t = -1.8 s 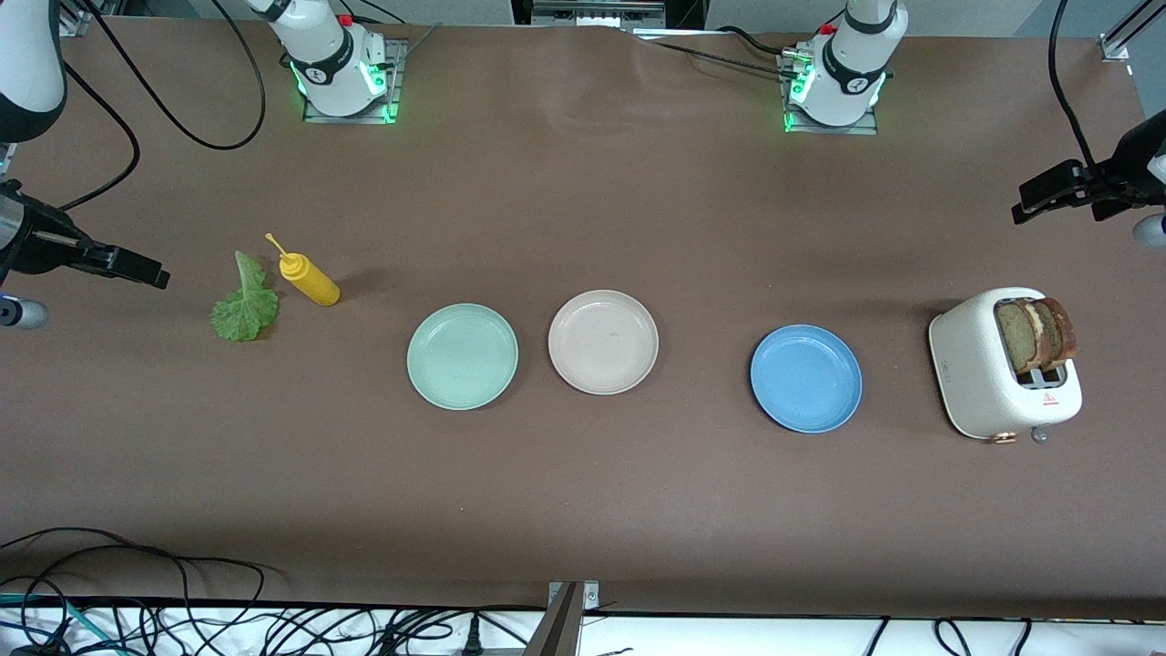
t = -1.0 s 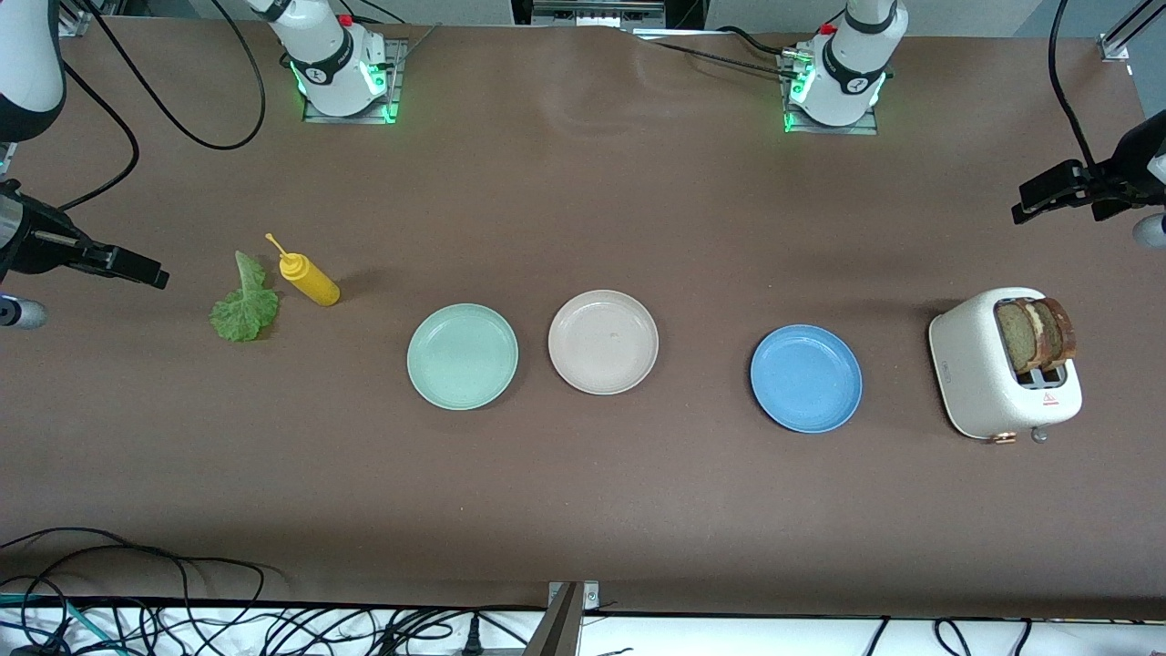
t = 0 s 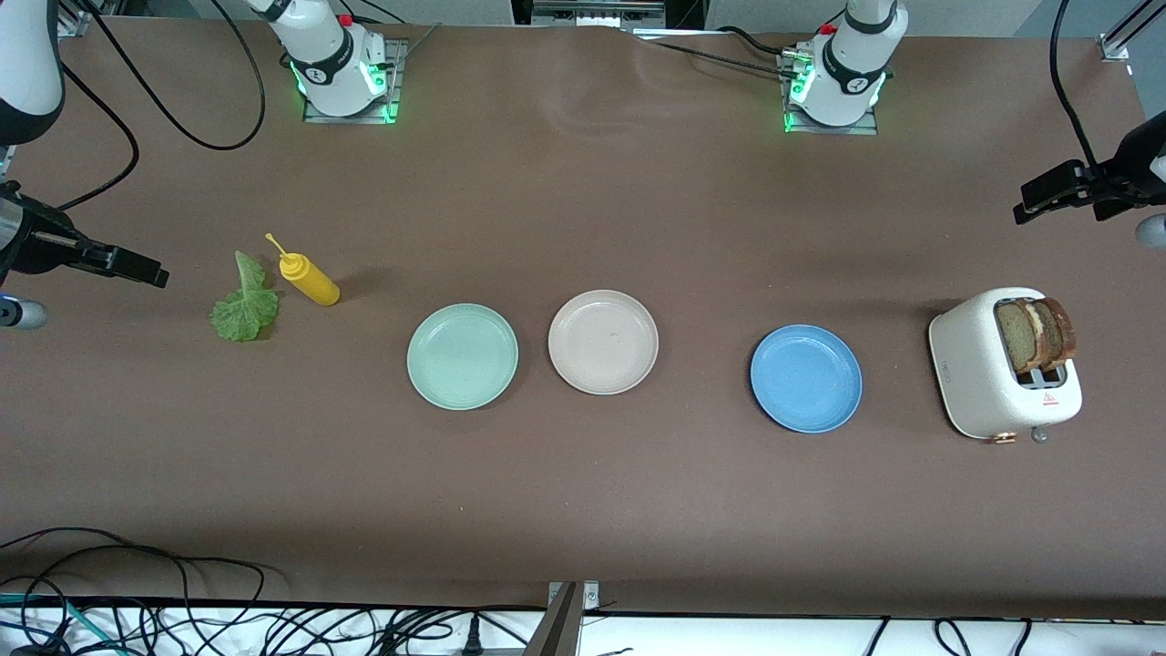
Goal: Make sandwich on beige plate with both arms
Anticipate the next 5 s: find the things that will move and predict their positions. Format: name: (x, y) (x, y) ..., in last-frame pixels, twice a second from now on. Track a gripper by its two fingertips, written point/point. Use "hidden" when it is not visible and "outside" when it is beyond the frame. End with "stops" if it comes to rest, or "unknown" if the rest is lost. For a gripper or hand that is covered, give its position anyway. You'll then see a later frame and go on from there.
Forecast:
robot's left gripper: (1019, 215)/(1094, 213) (1033, 219)/(1109, 214) (1036, 222)/(1112, 217) (1036, 222)/(1112, 217) (1032, 224)/(1109, 219) (1047, 256)/(1122, 248) (1068, 277)/(1136, 265) (1019, 301)/(1081, 292) (995, 329)/(1052, 320) stops

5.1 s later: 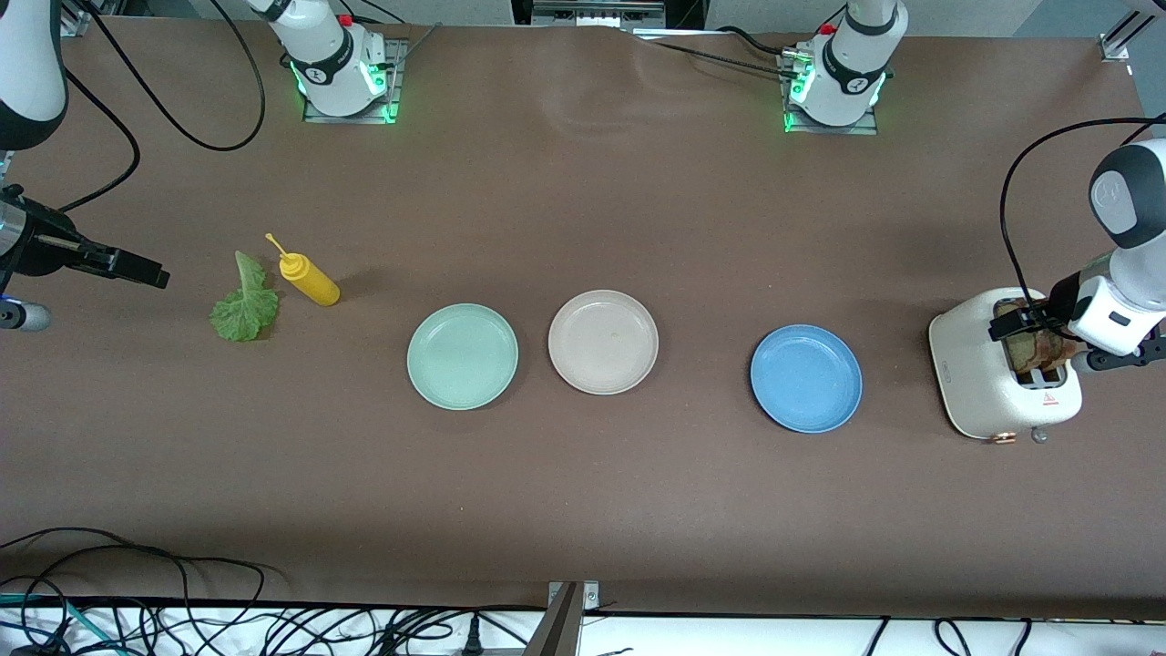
bread slice: (1020, 339) (1020, 339) (1020, 339) (1022, 336) (1050, 297) (1006, 277) (885, 289) (732, 318) (642, 324) (598, 332) (595, 341)
robot's left gripper: (994, 335)/(1046, 324) (1000, 335)/(1034, 328) (1005, 335)/(1028, 330) (1016, 331)/(1022, 330) (1060, 290)/(1066, 289) (1070, 236)/(1076, 235) (893, 281)/(897, 281) (751, 314)/(754, 313) (649, 318)/(652, 318) (605, 330)/(608, 330) (606, 337)/(611, 337)
robot's right gripper: (99, 266)/(163, 281) (99, 266)/(163, 281) (99, 266)/(163, 281) (99, 266)/(163, 281) (100, 266)/(163, 281) (100, 266)/(163, 281) (100, 266)/(164, 281) (102, 267)/(165, 281) (110, 271)/(172, 285) (118, 280)/(180, 294) (149, 290)/(207, 303)

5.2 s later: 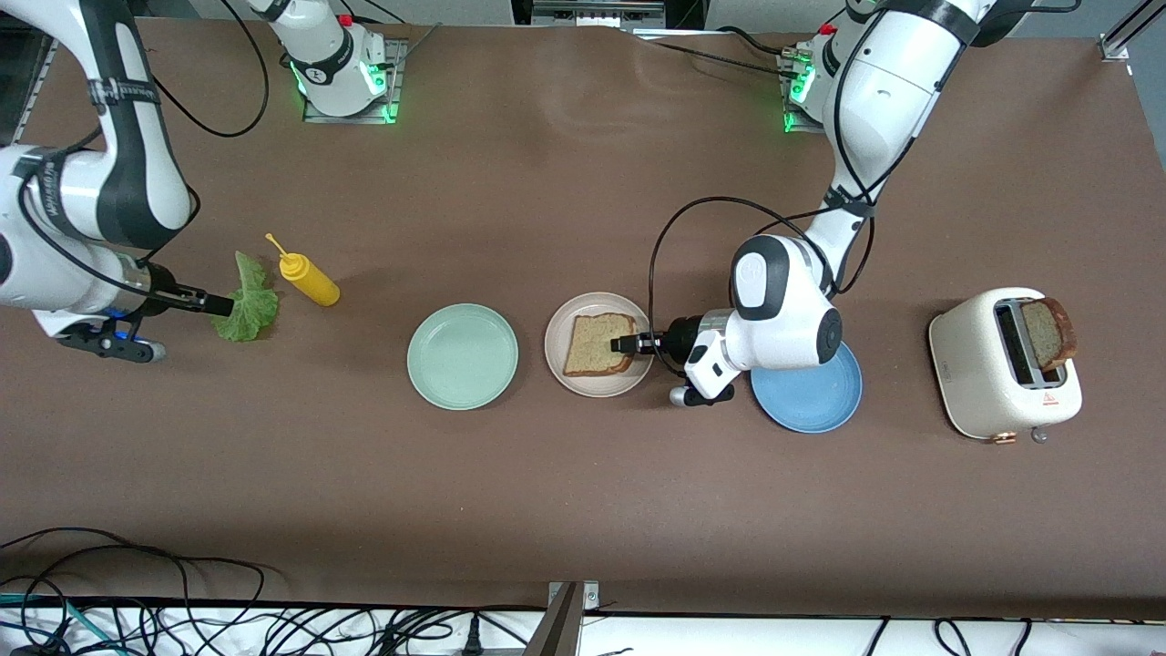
green lettuce leaf: (246, 304) (246, 304) (246, 304) (244, 304) (236, 305) (208, 305) (169, 305) (164, 305) (210, 315) (294, 340) (386, 369)
robot's left gripper: (611, 344)/(628, 343) (643, 353)/(676, 347) (767, 392)/(809, 390) (932, 348)/(982, 347) (1025, 238)/(1099, 236) (994, 209)/(1073, 206) (991, 215)/(1068, 208) stops
robot's right gripper: (172, 293)/(226, 306) (202, 275)/(249, 289) (213, 275)/(258, 289) (224, 282)/(255, 291) (237, 286)/(243, 288) (207, 283)/(211, 284) (169, 285)/(173, 286) (158, 278)/(163, 279) (192, 279)/(196, 280) (298, 310)/(303, 311) (415, 342)/(419, 342)

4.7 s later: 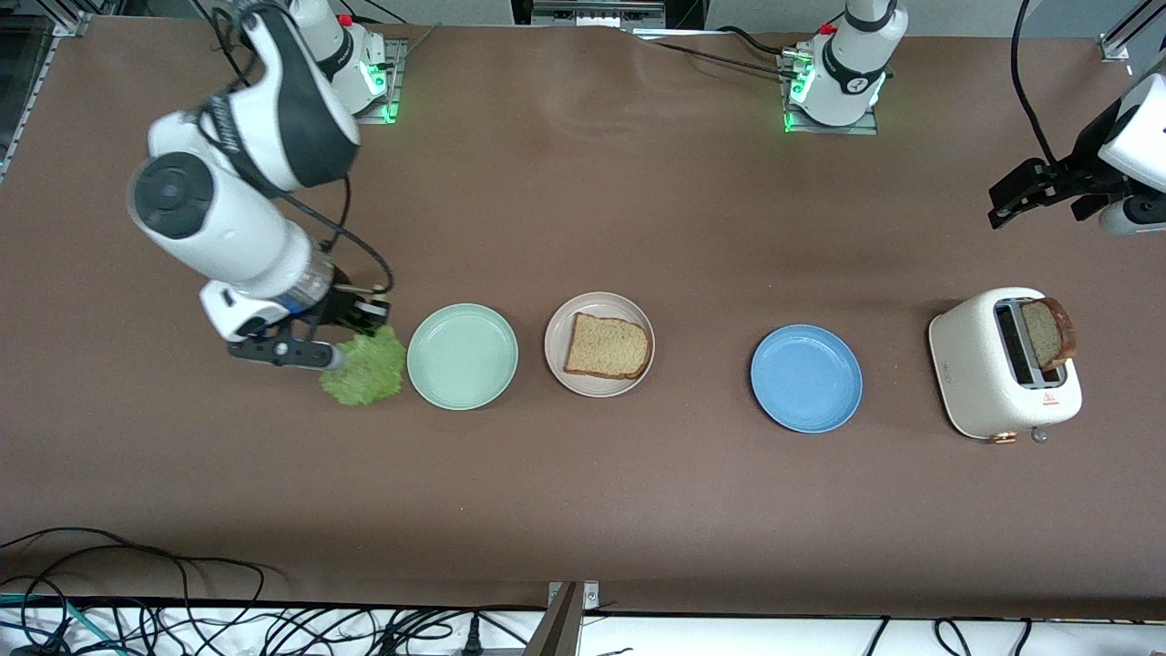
green lettuce leaf: (364, 363) (407, 375) (414, 377) (414, 377) (420, 377) (442, 376) (456, 375) (502, 369) (565, 363) (588, 363) (593, 364)
robot's left gripper: (995, 220)/(1072, 213) (995, 221)/(1072, 213) (979, 219)/(1057, 214) stops
robot's right gripper: (365, 330)/(369, 330) (422, 346)/(426, 346) (417, 348)/(421, 349) (418, 348)/(422, 349) (423, 346)/(426, 347) (451, 348)/(454, 348) (460, 348)/(464, 348) (499, 341)/(503, 342) (584, 334)/(588, 335) (601, 342)/(604, 344) (595, 337)/(617, 349)

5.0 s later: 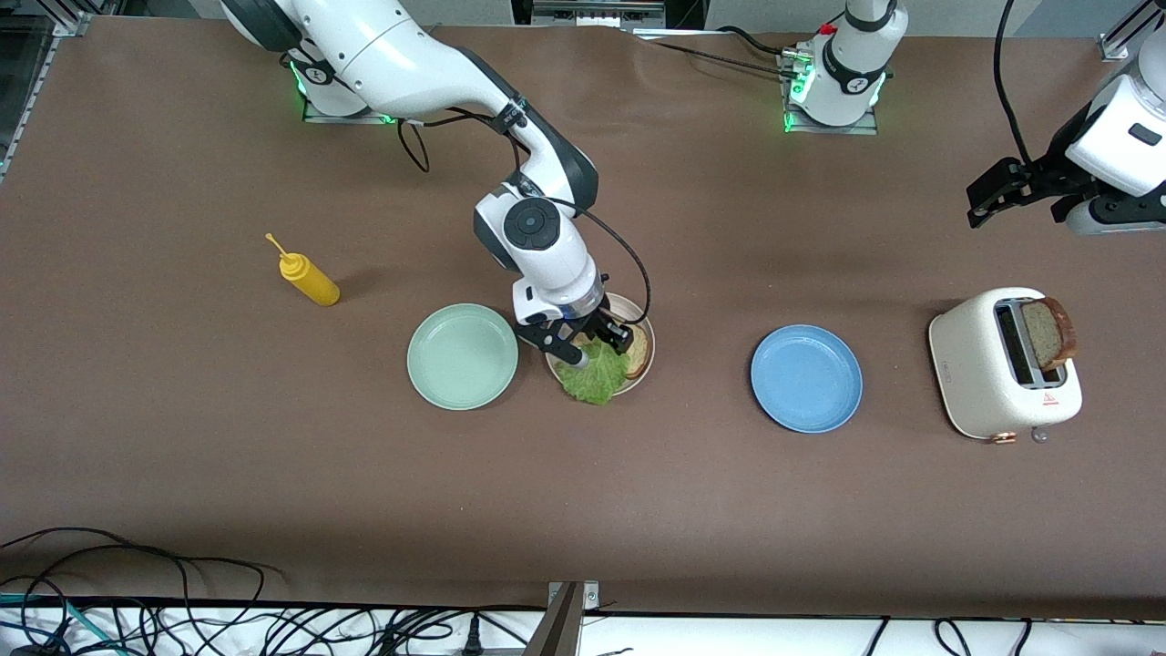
robot's right gripper: (594, 337)/(619, 350) (552, 337)/(594, 363) (428, 330)/(483, 350) (243, 289)/(310, 302) (163, 283)/(229, 293) (149, 292)/(211, 294) (186, 282)/(228, 262) (187, 281)/(219, 244) (231, 293)/(253, 252) (261, 303)/(282, 261) (297, 312)/(316, 270)

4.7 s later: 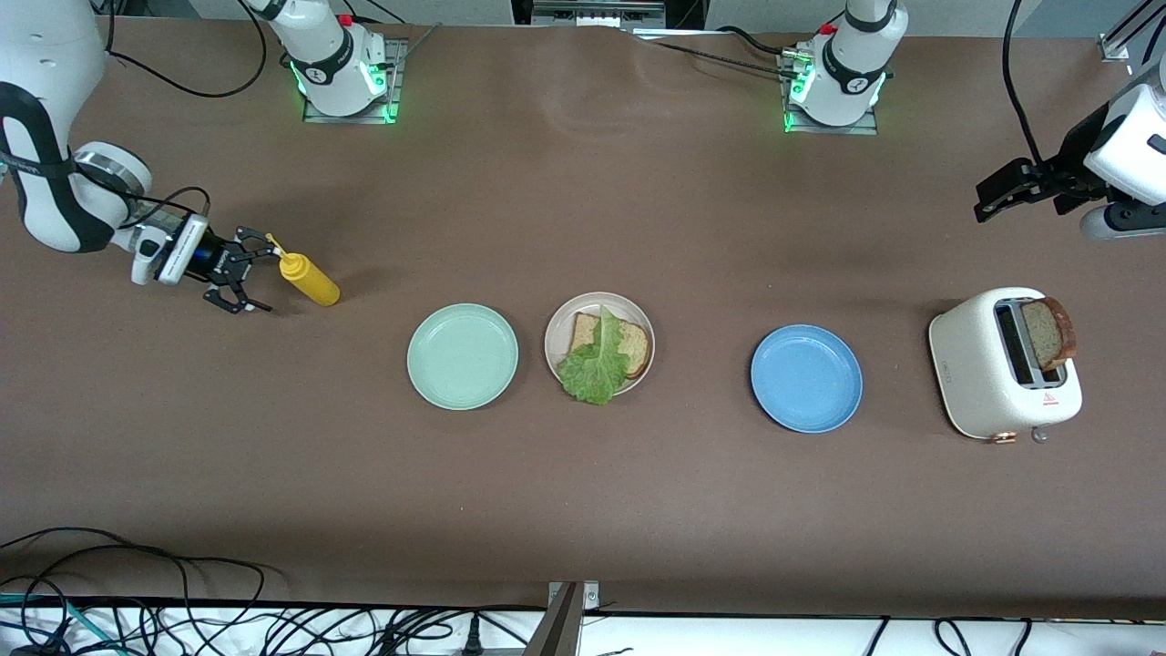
yellow mustard bottle: (308, 277) (310, 280) (312, 282) (317, 283) (315, 286) (297, 306) (291, 338) (326, 370) (421, 368) (498, 361) (492, 342)
robot's left gripper: (980, 214)/(1054, 207) (980, 214)/(1054, 207) (980, 214)/(1054, 207) (980, 214)/(1054, 207) (979, 214)/(1053, 207) (981, 214)/(1055, 207) (990, 215)/(1063, 207) (994, 215)/(1067, 206) (988, 218)/(1062, 210) (995, 227)/(1070, 219) (1000, 228)/(1075, 219)
robot's right gripper: (272, 307)/(292, 265) (302, 314)/(321, 272) (309, 318)/(329, 276) (318, 320)/(337, 277) (328, 315)/(341, 284) (324, 319)/(331, 304) (288, 348)/(294, 335) (329, 372)/(334, 361) (406, 366)/(412, 357) (469, 365)/(475, 356) (472, 352)/(475, 343)

